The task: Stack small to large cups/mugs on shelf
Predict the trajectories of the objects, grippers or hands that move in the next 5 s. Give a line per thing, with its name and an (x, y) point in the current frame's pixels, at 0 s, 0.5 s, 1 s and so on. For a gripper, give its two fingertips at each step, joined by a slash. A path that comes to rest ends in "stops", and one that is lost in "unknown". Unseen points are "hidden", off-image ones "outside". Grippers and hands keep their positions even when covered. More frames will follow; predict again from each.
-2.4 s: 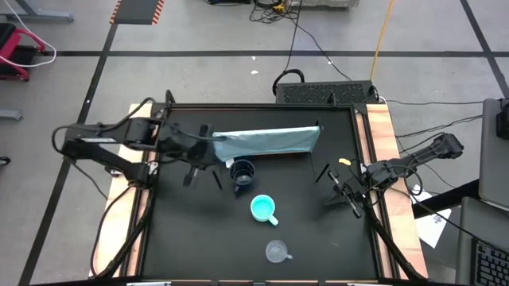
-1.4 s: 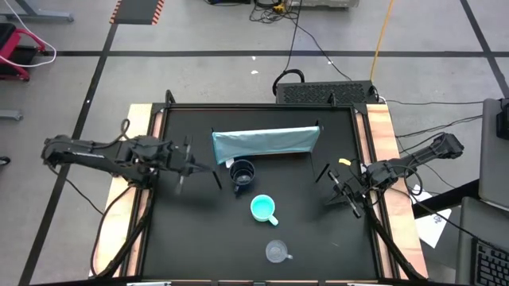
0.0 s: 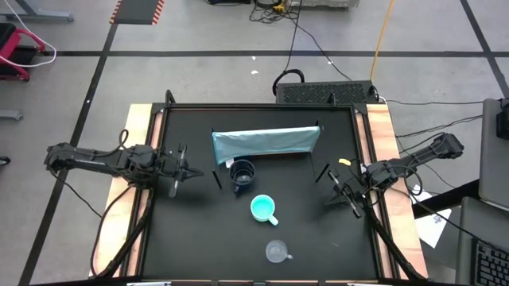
right gripper: (324, 203)/(325, 205) (324, 203)/(325, 205) (324, 203)/(325, 206) (325, 199)/(326, 201) (322, 198)/(323, 200) (312, 201)/(313, 203) (298, 206)/(300, 209) (285, 211)/(287, 214) (277, 210)/(282, 216) (273, 204)/(281, 215) (271, 205)/(279, 215)

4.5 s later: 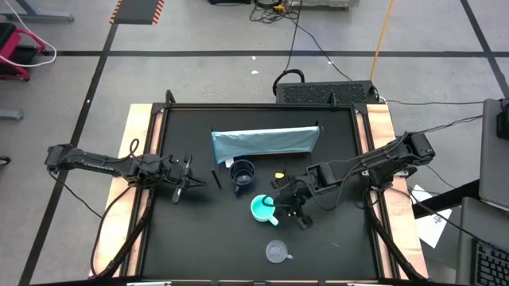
turquoise mug: (263, 209) (263, 209) (263, 209) (263, 209) (263, 209) (261, 204) (260, 199) (269, 193) (274, 183) stops
right gripper: (273, 204)/(281, 215) (271, 205)/(279, 215) (270, 206)/(277, 214) (268, 207)/(275, 214) (267, 208)/(273, 214) (265, 205)/(270, 210) (265, 201)/(268, 205) (273, 197)/(276, 202) (275, 187)/(278, 191) (273, 182)/(276, 187) (272, 180)/(275, 184)

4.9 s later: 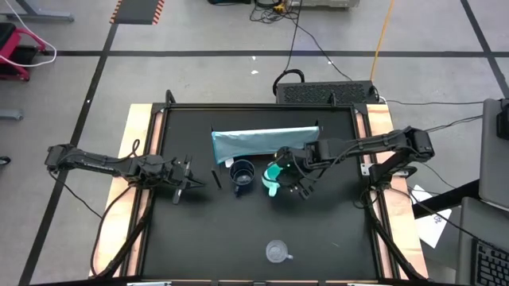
right gripper: (272, 180)/(275, 184) (270, 180)/(274, 184) (270, 180)/(274, 184) (269, 180)/(272, 184) (266, 180)/(270, 185) (266, 179)/(273, 188) (276, 183)/(281, 192) (286, 187)/(289, 196) (297, 191)/(299, 200) (309, 196)/(311, 206) (321, 200)/(324, 211)

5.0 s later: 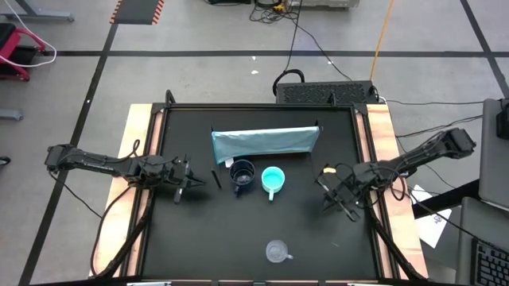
right gripper: (321, 200)/(324, 211) (325, 210)/(330, 222) (324, 210)/(329, 223) (323, 212)/(328, 227) (322, 218)/(327, 233) (315, 229)/(321, 242) (308, 238)/(315, 249) (302, 244)/(309, 255) (296, 251)/(303, 261) (285, 252)/(294, 259) (274, 251)/(286, 257)

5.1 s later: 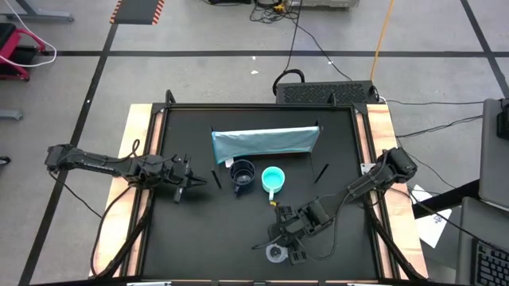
clear plastic cup: (278, 252) (278, 252) (278, 252) (278, 252) (278, 253) (278, 253) (278, 252) (279, 253) (284, 245) (289, 234) (293, 224)
right gripper: (274, 251)/(285, 257) (274, 253)/(285, 259) (274, 251)/(285, 255) (275, 252)/(285, 255) (277, 254)/(285, 256) (278, 255)/(284, 255) (279, 254)/(284, 254) (280, 253)/(285, 253) (284, 241)/(288, 242) (288, 227)/(293, 229) (293, 213)/(297, 216)

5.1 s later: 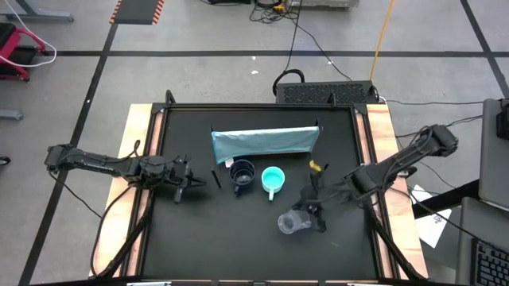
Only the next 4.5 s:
clear plastic cup: (294, 222) (299, 212) (299, 204) (300, 199) (295, 198) (297, 190) stops
right gripper: (293, 210)/(298, 213) (299, 201)/(303, 204) (300, 193)/(304, 196) (301, 188)/(305, 191) (295, 187)/(299, 190) (293, 184)/(297, 188) stops

